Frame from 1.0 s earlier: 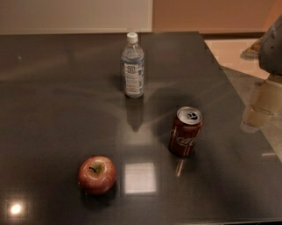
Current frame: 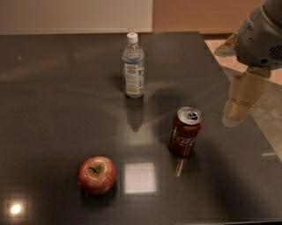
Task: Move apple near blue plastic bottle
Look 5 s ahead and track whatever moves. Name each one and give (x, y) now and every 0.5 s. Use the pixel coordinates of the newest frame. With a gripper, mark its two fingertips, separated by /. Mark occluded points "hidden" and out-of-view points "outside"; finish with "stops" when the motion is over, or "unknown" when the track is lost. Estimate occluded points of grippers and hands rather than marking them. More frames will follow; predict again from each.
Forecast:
red apple: (97, 175) (97, 175) (97, 175) (97, 175) (97, 175) (97, 175) (97, 175) (97, 176) (96, 177) (99, 166) (107, 139)
robot gripper: (229, 124)/(216, 53) (204, 142)/(186, 68) (180, 161)/(155, 83) (158, 178)/(130, 97) (141, 191)/(117, 108) (124, 204)/(103, 120) (117, 213)/(96, 129) (112, 213)/(92, 141) (101, 198)/(90, 160) (103, 185)/(94, 149) (108, 156)/(104, 125)

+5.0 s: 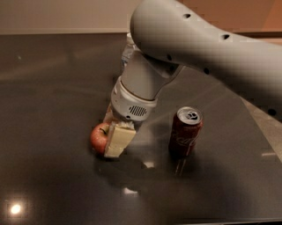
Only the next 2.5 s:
red apple: (107, 139) (117, 118) (130, 104) (141, 97) (146, 94) (145, 96)
robot gripper: (108, 156)/(104, 125) (117, 132)/(115, 105) (128, 117)/(128, 92) (137, 111)/(139, 87) (142, 106)/(145, 83) (141, 108)/(144, 86)

